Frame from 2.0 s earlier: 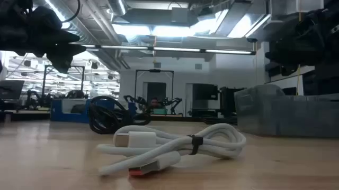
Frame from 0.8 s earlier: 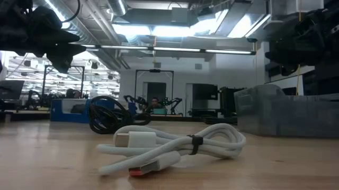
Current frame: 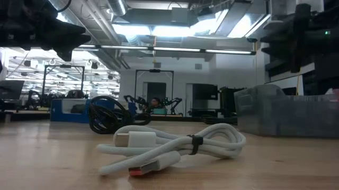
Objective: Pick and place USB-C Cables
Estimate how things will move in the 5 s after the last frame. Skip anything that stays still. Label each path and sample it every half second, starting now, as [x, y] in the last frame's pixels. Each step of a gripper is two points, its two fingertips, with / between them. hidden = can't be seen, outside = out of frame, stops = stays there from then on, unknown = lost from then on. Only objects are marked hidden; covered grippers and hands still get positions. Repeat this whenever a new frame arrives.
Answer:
black bundled cable: [222, 121] [222, 121] [222, 121] [222, 121] [222, 121] [222, 121] [222, 120] [220, 114] [216, 99] [220, 86] [257, 83]
left gripper: [86, 30]/[91, 38] [88, 33]/[92, 40] [90, 36]/[94, 43] [91, 40]/[94, 47] [91, 42]/[94, 49] stops
right gripper: [260, 40]/[261, 50] [270, 10]/[270, 20] [242, 26]/[239, 30] [213, 75]/[210, 75] [217, 108]/[213, 106] [228, 117]/[224, 115] [226, 119]/[222, 118] [222, 118]/[219, 117] [217, 104]/[214, 103] [221, 93]/[218, 92] [262, 91]/[258, 90]

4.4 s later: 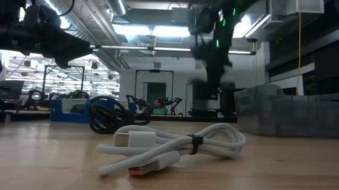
black bundled cable: [213, 87] [250, 83] [287, 80] [303, 106] [305, 125] stops
right gripper: [213, 94]/[210, 93] [254, 92]/[250, 90] [295, 89]/[291, 88] [296, 80]/[291, 78] [224, 36]/[218, 37] [163, 40]/[157, 39] [130, 88]/[125, 84] [148, 107]/[142, 103] [209, 112]/[203, 108] [180, 86]/[174, 83] [181, 130]/[174, 110]

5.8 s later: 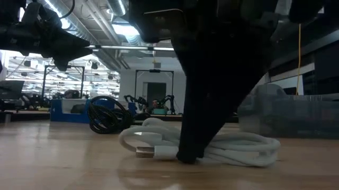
white braided cable with black tie: [199, 145] [221, 34] [243, 19] [279, 46] [304, 88] [298, 112] stops
right gripper: [186, 161]/[197, 157] [217, 46]/[221, 43] [236, 28]/[240, 26] [272, 54]/[275, 52] [314, 88]/[311, 85] outside outside outside outside outside outside

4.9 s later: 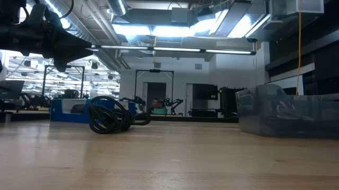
black bundled cable: hidden hidden hidden hidden hidden [275, 39] [285, 56] [289, 57] [295, 64] [303, 83] [311, 101]
right gripper: outside outside outside outside outside [273, 46]/[276, 44] [294, 63]/[296, 61] [298, 64]/[301, 62] [304, 71]/[306, 69] [313, 87]/[312, 84] [322, 103]/[319, 100]

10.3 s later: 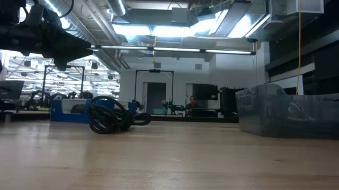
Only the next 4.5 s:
white bundled cable: hidden [328, 75] [291, 51] [303, 79] [310, 107] [307, 112] stops
right gripper: outside outside [272, 50]/[268, 46] [301, 86]/[296, 82] [293, 91]/[289, 87] [213, 36]/[201, 30] [162, 40]/[150, 34] [130, 72]/[120, 65] [113, 92]/[106, 87] [117, 115]/[113, 111]

